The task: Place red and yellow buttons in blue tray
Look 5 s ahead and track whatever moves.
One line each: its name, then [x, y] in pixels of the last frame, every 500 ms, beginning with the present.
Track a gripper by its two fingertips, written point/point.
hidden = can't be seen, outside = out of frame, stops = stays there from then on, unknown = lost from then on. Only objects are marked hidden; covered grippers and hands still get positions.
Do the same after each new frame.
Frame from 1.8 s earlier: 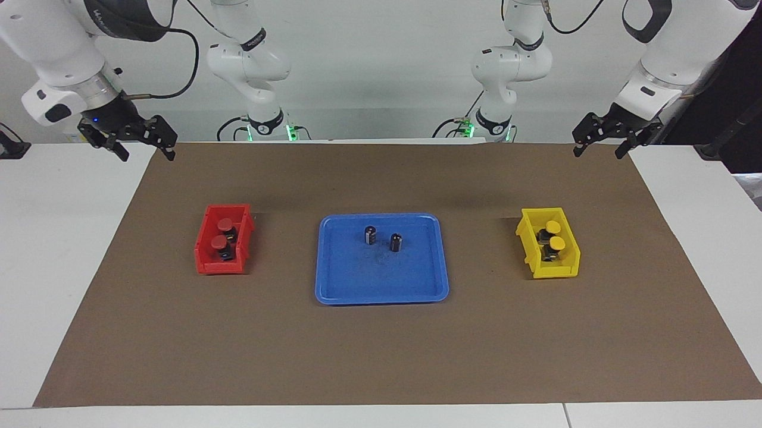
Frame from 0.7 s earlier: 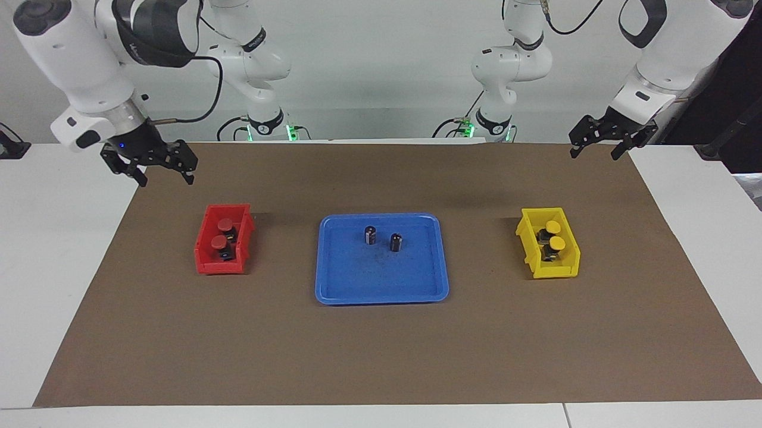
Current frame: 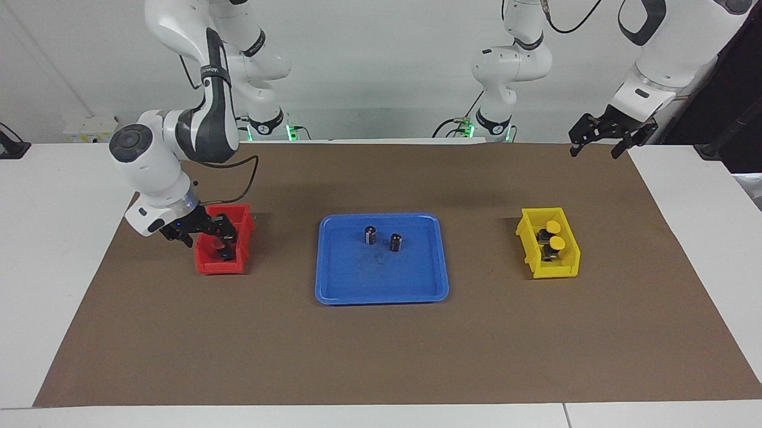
red push button: [221, 247] [221, 247] [221, 247] [221, 247] [219, 244] [279, 240] [355, 261] [362, 265] stops
robot's left gripper: [576, 154]/[614, 155] [576, 154]/[614, 155] [576, 154]/[615, 155] [576, 154]/[615, 155] [576, 155]/[614, 155] [559, 183]/[595, 182] [554, 213]/[583, 212] [541, 226]/[568, 226] [540, 229]/[567, 228] [539, 230]/[564, 229] [538, 230]/[560, 229]
robot's right gripper: [192, 244]/[224, 242] [202, 248]/[227, 246] [207, 248]/[231, 246] [214, 247]/[229, 246] [211, 243]/[226, 242] [269, 239]/[286, 238] [355, 263]/[370, 264] [358, 267]/[373, 268] [359, 265]/[373, 266] [350, 262]/[379, 264] [269, 246]/[302, 247]

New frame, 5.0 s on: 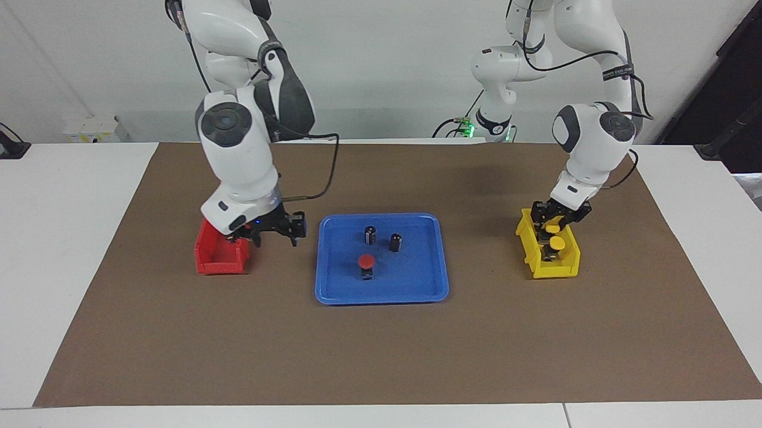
red push button: [227, 229] [227, 229] [227, 229] [227, 229] [227, 229] [226, 227] [223, 218] [277, 225] [328, 252] [335, 266] [336, 270]
yellow push button: [549, 232] [549, 231] [562, 202] [487, 224] [428, 257] [404, 270] stops
robot's left gripper: [538, 230]/[559, 229] [545, 230]/[558, 230] [561, 197]/[576, 196] [467, 223]/[482, 221] [403, 261]/[418, 259] [396, 270]/[410, 268] [390, 270]/[417, 265] [479, 240]/[516, 230] [550, 240]/[584, 236] [550, 242]/[578, 238] [543, 243]/[569, 239]
robot's right gripper: [260, 244]/[293, 243] [205, 228]/[235, 224] [207, 228]/[234, 224] [212, 230]/[238, 226] [216, 230]/[238, 227] [220, 230]/[234, 228] [205, 216]/[221, 213] [278, 224]/[295, 223] [323, 254]/[339, 253] [327, 266]/[342, 265] [327, 269]/[343, 268]

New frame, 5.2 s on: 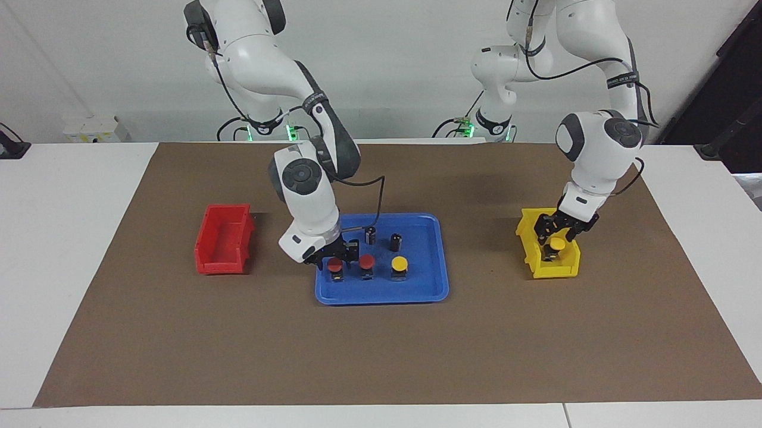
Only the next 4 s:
yellow push button: [554, 248] [554, 248] [554, 248] [559, 244] [539, 240] [461, 253] [429, 267] [425, 273] [425, 273]
robot's left gripper: [542, 244]/[569, 240] [545, 245]/[567, 242] [550, 246]/[569, 243] [550, 248]/[564, 246] [552, 220]/[567, 217] [437, 248]/[451, 245] [421, 268]/[435, 265] [420, 273]/[436, 269] [443, 269]/[477, 259]
robot's right gripper: [322, 268]/[347, 267] [302, 254]/[339, 254] [218, 201]/[259, 206] [136, 160]/[179, 163] [121, 160]/[163, 163] [122, 158]/[164, 159] stops

